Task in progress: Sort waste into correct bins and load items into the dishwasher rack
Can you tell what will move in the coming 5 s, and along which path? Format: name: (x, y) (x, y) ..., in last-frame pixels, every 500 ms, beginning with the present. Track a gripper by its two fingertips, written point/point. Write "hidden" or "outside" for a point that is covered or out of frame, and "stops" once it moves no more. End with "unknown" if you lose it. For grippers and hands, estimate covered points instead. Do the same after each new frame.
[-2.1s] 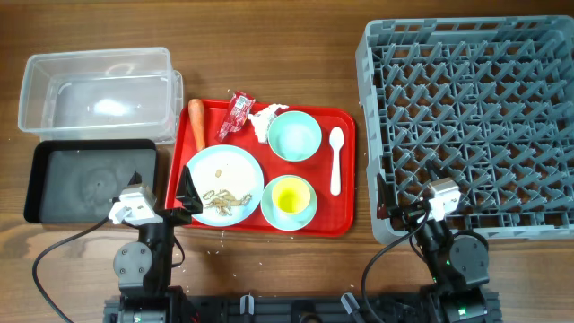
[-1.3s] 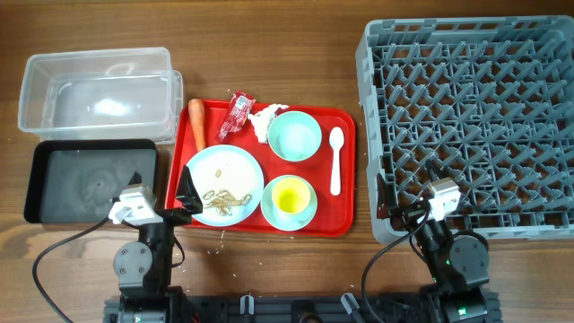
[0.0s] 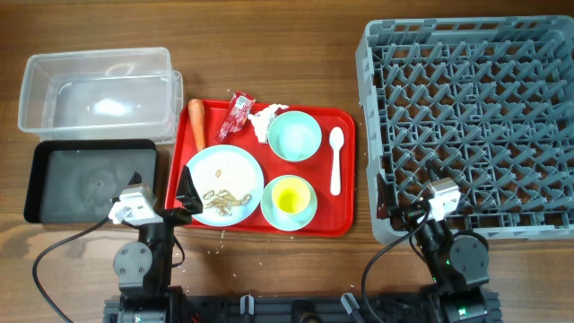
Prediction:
robot's left gripper: (135, 175)/(182, 168) (135, 175)/(182, 168) (135, 175)/(182, 168) (135, 175)/(182, 168) (135, 175)/(182, 168) (135, 175)/(182, 168) (135, 175)/(182, 168) (135, 175)/(182, 168) (146, 169)/(193, 168) (162, 140)/(207, 149) (200, 107)/(235, 107)
robot's right gripper: (380, 175)/(425, 162) (380, 176)/(426, 162) (380, 175)/(425, 162) (380, 175)/(425, 162) (380, 175)/(425, 162) (380, 176)/(426, 162) (380, 176)/(426, 162) (380, 176)/(426, 162) (379, 175)/(423, 161) (379, 165)/(421, 147) (361, 128)/(403, 124)

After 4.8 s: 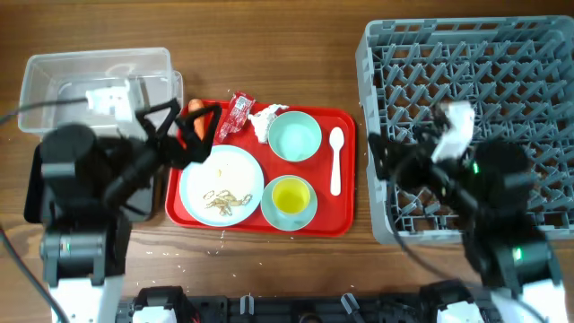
yellow cup: (291, 196) (291, 196) (291, 196) (298, 190) (291, 144) (298, 126) (310, 123) (370, 131) (449, 147) (445, 152) (442, 155)
robot's left gripper: (178, 98)/(219, 102) (249, 156)/(283, 157) (268, 176)/(286, 177) (282, 181)/(282, 181) (263, 131)/(263, 131) (277, 126)/(277, 126) (277, 129)/(279, 128) (246, 114)/(268, 104) (236, 121)/(262, 107) (233, 123)/(260, 108) (225, 138)/(262, 124)
robot's right gripper: (369, 131)/(413, 125) (367, 130)/(408, 136) (374, 137)/(416, 147) (374, 137)/(417, 147) (367, 135)/(408, 142) (322, 147)/(330, 118) (312, 156)/(313, 132) (384, 118)/(403, 121) (446, 157)/(469, 174) (428, 145)/(463, 168) (347, 140)/(370, 139)

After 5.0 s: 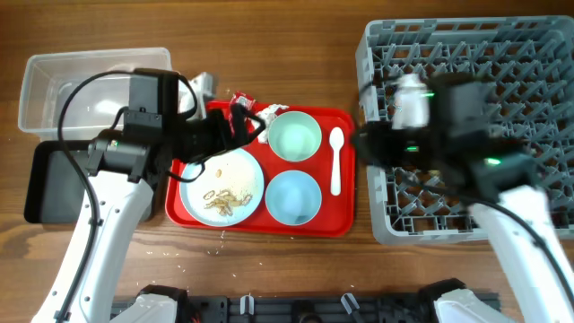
light blue bowl: (293, 197) (295, 196) (313, 182) (355, 150) hidden (484, 57) (487, 68) (474, 54) (474, 54) (473, 55) (471, 59)
robot's left gripper: (225, 138)/(262, 124) (152, 145)/(201, 126) (147, 145)/(197, 126) stops
robot's right gripper: (347, 140)/(370, 139) (312, 188)/(327, 188) (320, 192)/(320, 192) (358, 176)/(358, 176) (499, 86)/(500, 86) (497, 62)/(497, 62) (494, 76)/(499, 75) (422, 90)/(458, 76) (442, 74)/(474, 85) (473, 60)/(493, 81) (478, 78)/(479, 79)

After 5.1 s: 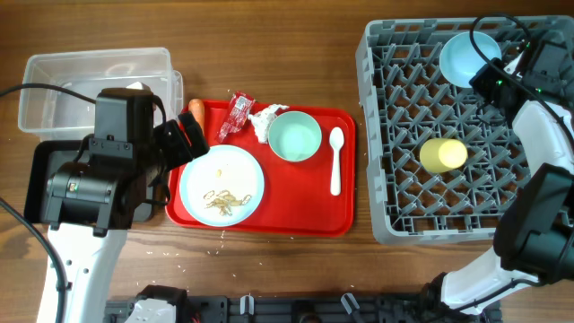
light blue bowl: (470, 60) (474, 67) (494, 73) (490, 75) (476, 76) hidden (451, 89) (451, 89) hidden (439, 94) (439, 95)
mint green bowl: (294, 136) (294, 136) (294, 136) (294, 136) (294, 136) (293, 136) (291, 135) (328, 104) (422, 25) (554, 65) (529, 80)
robot's right gripper: (483, 77)/(484, 78) (519, 99)/(519, 99) (524, 81)/(525, 81) (497, 82)/(497, 82) (450, 89)/(475, 81) (379, 87)/(405, 80) (308, 144)/(322, 145) (318, 141)/(319, 141) (468, 45)/(469, 45) (568, 65)/(568, 65) (535, 74)/(535, 74)

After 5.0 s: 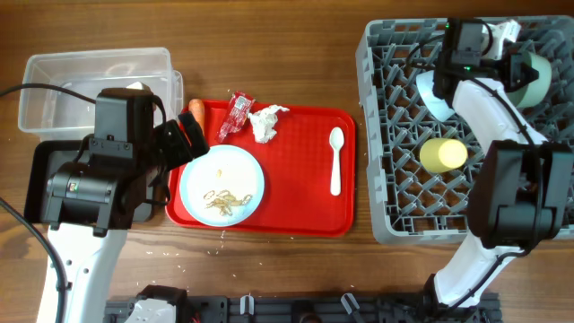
mint green bowl: (529, 80) (484, 99) stops
white plastic spoon: (336, 159) (336, 159) (336, 159) (335, 156) (342, 140) (391, 118) hidden (381, 128) stops
robot's right gripper: (535, 74)/(535, 74) (463, 47)/(501, 37) (317, 125)/(341, 125) (324, 158)/(339, 159) (339, 121)/(341, 121) (388, 111)/(395, 111) (364, 90)/(391, 88) (382, 130)/(426, 142) (413, 144)/(467, 138) (389, 168)/(433, 161) (386, 170)/(430, 163)

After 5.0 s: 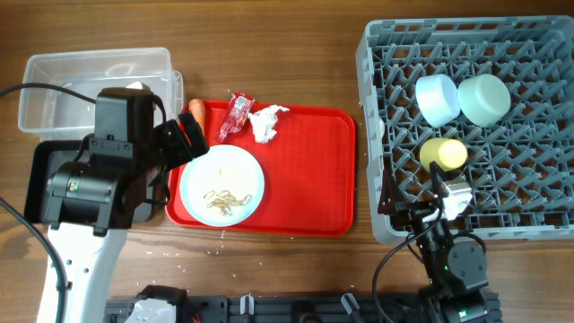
crumpled white napkin: (265, 122) (265, 122) (267, 125) (245, 122) (159, 87) (152, 94) (152, 94) hidden hidden hidden (148, 94)
red wrapper: (236, 115) (236, 115) hidden hidden (236, 115) (236, 115) (236, 115) (213, 113) (175, 110) (151, 106) (149, 99)
robot's left gripper: (146, 145)/(196, 126) (158, 112)/(207, 94) (256, 117)/(280, 115) (265, 106)/(265, 106) (118, 72)/(138, 60) (219, 98)/(245, 97) (220, 109)/(248, 109) (224, 97)/(224, 97) (115, 85)/(141, 71) (193, 104)/(220, 98) (194, 121)/(210, 117)

